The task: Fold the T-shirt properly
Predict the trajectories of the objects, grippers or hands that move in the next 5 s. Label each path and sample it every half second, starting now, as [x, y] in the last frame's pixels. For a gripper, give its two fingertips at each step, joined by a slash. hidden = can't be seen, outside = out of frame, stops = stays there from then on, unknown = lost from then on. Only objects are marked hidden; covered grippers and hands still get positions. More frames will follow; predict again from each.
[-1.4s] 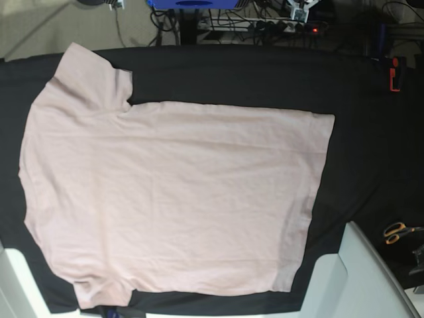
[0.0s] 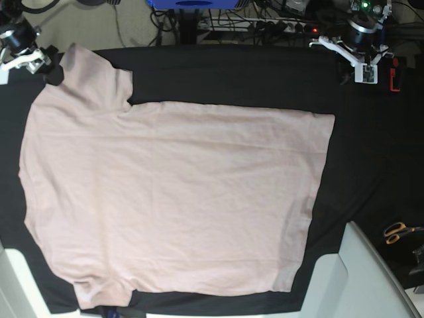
pale pink T-shirt: [166, 188] [166, 188] [166, 188] [166, 188] [166, 188] [166, 188] [166, 188] [165, 186] [166, 181] [168, 178] [170, 175]
robot's left gripper: [341, 81]/[341, 81] [340, 81]/[340, 81] [340, 83]/[339, 83] [343, 88]/[328, 93] [351, 107]/[340, 117] [330, 122]/[319, 132] [316, 125]/[316, 125] [316, 121]/[316, 122] [316, 105]/[315, 105] [316, 93]/[316, 93] [327, 95]/[326, 95]
robot's right gripper: [54, 85]/[43, 75] [62, 74]/[51, 64] [81, 74]/[75, 70] [78, 72]/[78, 72] [78, 71]/[78, 71] [79, 71]/[78, 71] [79, 71]/[78, 71] [75, 74]/[75, 74] [69, 72]/[69, 72] [52, 63]/[52, 63] [56, 72]/[55, 72]

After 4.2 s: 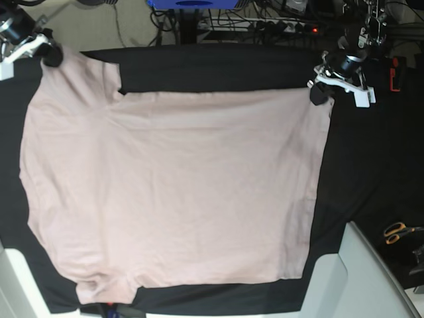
pale pink T-shirt: [166, 180] [169, 177] [171, 174] [169, 178] [171, 194] [172, 200] [173, 204] [173, 206] stops
robot's left gripper: [317, 102]/[316, 102] [318, 88]/[317, 88] [319, 99]/[319, 99] [312, 133]/[312, 133] [316, 156]/[316, 156] [315, 169]/[314, 169] [316, 180]/[316, 180] [315, 186]/[314, 186] [317, 184]/[317, 184] [316, 198]/[316, 198] [314, 191]/[314, 191]
robot's right gripper: [54, 67]/[53, 67] [53, 61]/[52, 61] [60, 90]/[60, 90] [53, 119]/[53, 119] [51, 154]/[50, 153] [68, 180]/[68, 180] [65, 195]/[65, 195] [62, 207]/[62, 207] [77, 215]/[77, 215] [75, 222]/[75, 222] [75, 223]/[75, 223]

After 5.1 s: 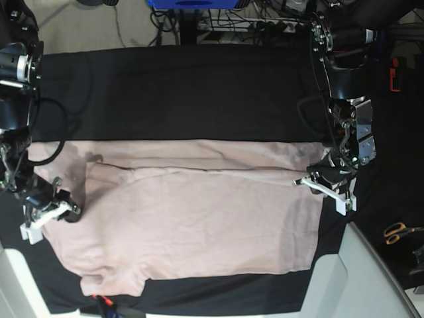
pale pink T-shirt: [174, 209] [174, 209] [174, 209] [174, 209] [174, 209] [174, 209] [174, 209] [174, 209] [174, 209] [173, 204] [170, 187]
robot's left gripper: [315, 191]/[314, 191] [324, 190]/[308, 195] [371, 198]/[348, 210] [362, 125]/[343, 136] [359, 115]/[340, 128] [347, 130]/[331, 145] [333, 148]/[317, 164] [327, 150]/[313, 166] [319, 152]/[318, 153] [317, 144]/[316, 145] [325, 136]/[324, 136]
robot's right gripper: [75, 223]/[75, 223] [84, 232]/[66, 223] [43, 217]/[26, 204] [43, 153]/[38, 133] [36, 162]/[36, 152] [39, 154]/[39, 154] [39, 154]/[39, 153] [39, 154]/[39, 153] [39, 154]/[39, 153] [40, 142]/[40, 141] [21, 137]/[21, 137]

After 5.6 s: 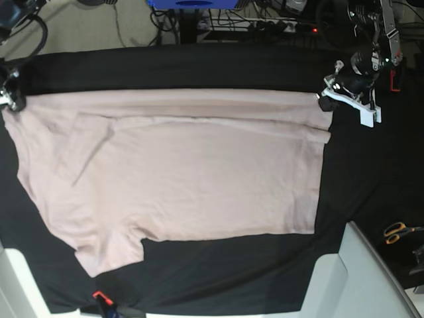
pale pink T-shirt: [167, 166] [170, 148] [169, 142] [171, 140] [173, 137] stops
robot's left gripper: [326, 108]/[325, 108] [337, 88]/[336, 88] [336, 81]/[335, 82] [335, 77]/[334, 77] [349, 64]/[340, 70] [403, 99]/[394, 107] [391, 131]/[378, 134] [390, 130]/[377, 133] stops
robot's right gripper: [17, 111]/[16, 111] [18, 96]/[18, 95] [23, 82]/[23, 82] [23, 83]/[22, 82] [20, 85]/[13, 70] outside [39, 198]/[23, 190] [51, 188]/[35, 183] [50, 184]/[49, 183] [46, 187]/[45, 187] [51, 161]/[50, 161]

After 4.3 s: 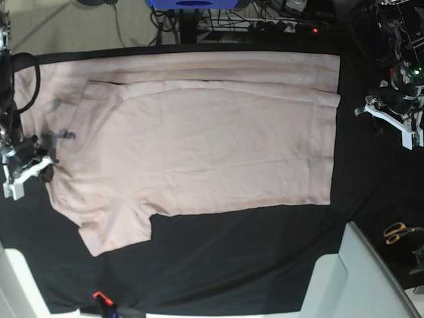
robot's left gripper: [388, 129]/[374, 132] [388, 129]/[374, 132] [388, 129]/[374, 132] [386, 125]/[373, 128] [387, 129]/[374, 133] [387, 130]/[374, 133] [384, 157]/[373, 162] [383, 152]/[371, 157] [384, 148]/[372, 153] stops
robot's right gripper: [49, 184]/[48, 183] [42, 172]/[42, 171] [56, 158]/[47, 155] [63, 187]/[46, 183] [65, 181]/[48, 178] [66, 180]/[61, 179] [62, 182]/[62, 182] [49, 185]/[46, 184] [58, 182]/[43, 177] [59, 182]/[45, 177] [58, 181]/[58, 181]

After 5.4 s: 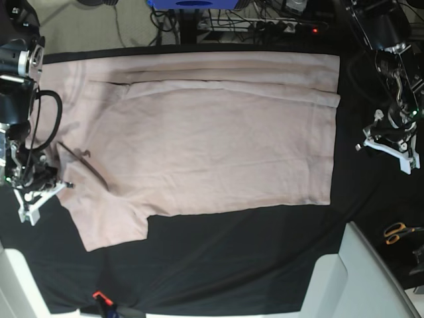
robot's left gripper: [381, 150]/[369, 155] [359, 165]/[347, 171] [340, 165]/[329, 172] [336, 156]/[336, 156] [337, 154]/[337, 154] [344, 137]/[344, 137] [355, 156]/[351, 158] [347, 166]/[330, 176] [336, 167]/[320, 178] [325, 163]/[319, 167] [320, 162]/[319, 162]
robot's right gripper: [57, 192]/[56, 192] [57, 192]/[57, 191] [57, 194]/[56, 193] [57, 193]/[57, 193] [58, 189]/[57, 189] [58, 189]/[57, 189] [58, 189]/[57, 189] [58, 189]/[57, 189] [58, 189]/[57, 189] [58, 189]/[57, 189] [58, 184]/[58, 183]

